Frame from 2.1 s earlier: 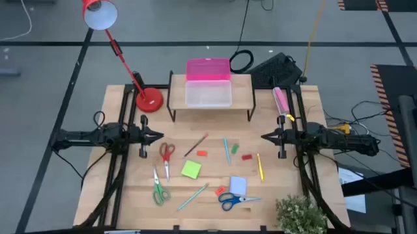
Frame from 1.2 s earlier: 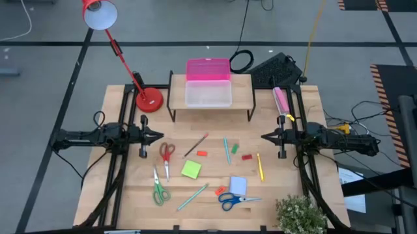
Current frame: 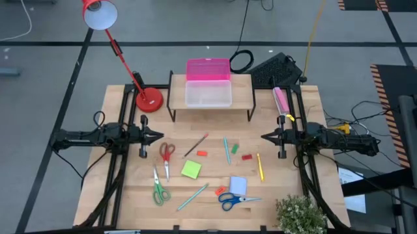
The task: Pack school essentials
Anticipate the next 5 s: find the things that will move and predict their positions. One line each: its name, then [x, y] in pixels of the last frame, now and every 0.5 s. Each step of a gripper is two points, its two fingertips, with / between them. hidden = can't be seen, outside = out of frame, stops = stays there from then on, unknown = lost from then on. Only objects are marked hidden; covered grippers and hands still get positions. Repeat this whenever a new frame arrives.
robot's left gripper: [164, 135]/[164, 137] [164, 135]/[164, 137] [164, 135]/[164, 137] [164, 135]/[164, 137] [164, 135]/[164, 137] [164, 135]/[164, 137] [164, 135]/[164, 137] [163, 135]/[163, 136] [155, 128]/[155, 129] [157, 122]/[157, 124] [176, 137]/[176, 139]
robot's right gripper: [260, 138]/[260, 138] [260, 138]/[260, 138] [260, 138]/[260, 138] [260, 138]/[260, 138] [262, 136]/[262, 136] [263, 127]/[263, 127] [260, 120]/[260, 120] [256, 120]/[256, 120] [256, 120]/[256, 120] [255, 133]/[255, 133] [249, 147]/[249, 147]

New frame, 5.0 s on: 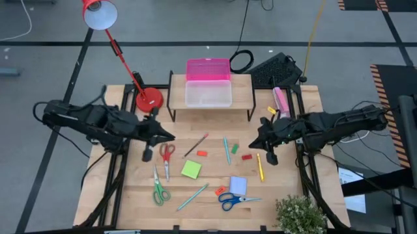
robot's right gripper: [249, 147]/[249, 147] [239, 171]/[239, 171] [233, 190]/[233, 184] [246, 176]/[248, 171] [255, 171]/[258, 167] [239, 196]/[238, 191] [228, 207]/[226, 201] [226, 204]/[224, 198] [225, 201]/[223, 195] stops

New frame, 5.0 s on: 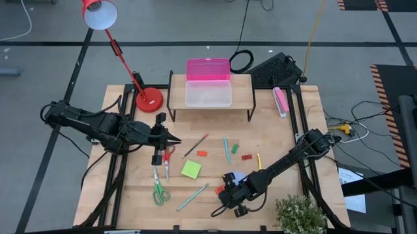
blue-handled scissors: [235, 200] [231, 194] [225, 160] [222, 129] [218, 98] [215, 81] [214, 84] [213, 86] [210, 92] [207, 98] [207, 98]
robot's right gripper: [226, 199]/[225, 196] [222, 193]/[221, 189] [214, 158]/[215, 154] [208, 118]/[209, 114] [207, 87]/[208, 84] [204, 72]/[206, 69] [202, 78]/[203, 75] [204, 82]/[205, 78] [203, 83]/[205, 78] [204, 85]/[206, 80] [219, 127]/[219, 121]

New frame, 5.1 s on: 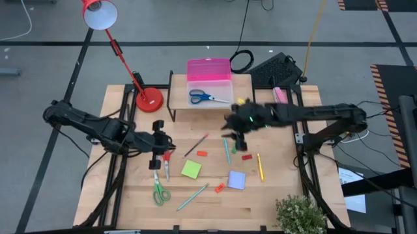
red-handled scissors: [167, 158] [167, 158] [167, 158] [167, 158] [166, 158] [164, 158] [169, 150] [182, 131] [194, 111] [207, 93] [215, 82]
robot's left gripper: [176, 147]/[176, 149] [168, 150]/[170, 153] [165, 147]/[169, 150] [165, 147]/[170, 149] [164, 146]/[169, 149] [167, 147]/[169, 149] [173, 146]/[175, 148] [188, 141]/[190, 144] [200, 109]/[202, 114] [218, 81]/[219, 85] [225, 74]/[226, 78]
robot's right gripper: [221, 135]/[221, 129] [235, 148]/[235, 142] [237, 146]/[237, 140] [237, 146]/[237, 140] [237, 146]/[237, 140] [237, 146]/[237, 140] [237, 146]/[237, 140] [238, 146]/[237, 140] [244, 142]/[244, 136] [250, 140]/[250, 134] [254, 138]/[254, 132]

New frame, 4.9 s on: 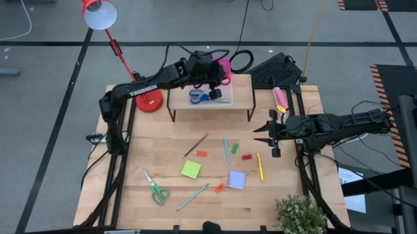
red-handled scissors: [216, 81] [214, 84] [212, 88] [212, 90] [211, 92] [210, 96] stops
robot's left gripper: [225, 73]/[226, 77] [224, 76]/[224, 80] [222, 82]/[223, 86] [222, 83]/[222, 87] [221, 84]/[221, 88] [220, 80]/[222, 88] [212, 81]/[214, 90] [197, 135]/[196, 145] [173, 178]/[171, 187] [164, 193]/[161, 202] [164, 196]/[161, 204]
robot's right gripper: [254, 138]/[253, 132] [254, 138]/[254, 132] [254, 138]/[254, 132] [254, 138]/[254, 132] [254, 138]/[254, 132] [254, 138]/[254, 132] [254, 138]/[254, 132] [253, 139]/[253, 133] [251, 139]/[251, 133] [247, 144]/[247, 138] [247, 145]/[247, 139]

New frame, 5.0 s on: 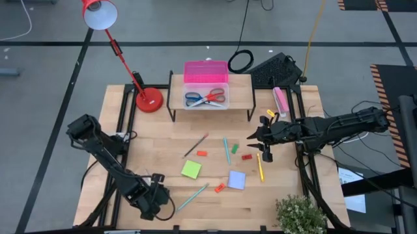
green-handled scissors: [156, 189] [156, 189] [156, 189] [157, 187] [165, 181] [175, 174] [184, 167] [198, 133] [206, 103] [207, 94] [206, 89]
robot's left gripper: [164, 196]/[161, 204] [162, 198]/[159, 206] [162, 193]/[159, 201] [163, 191]/[160, 198] [163, 192]/[162, 196] [175, 186]/[174, 190] [195, 169]/[194, 173] [212, 131]/[211, 136] [217, 100]/[217, 105] [217, 92]/[217, 96] [215, 87]/[216, 91]

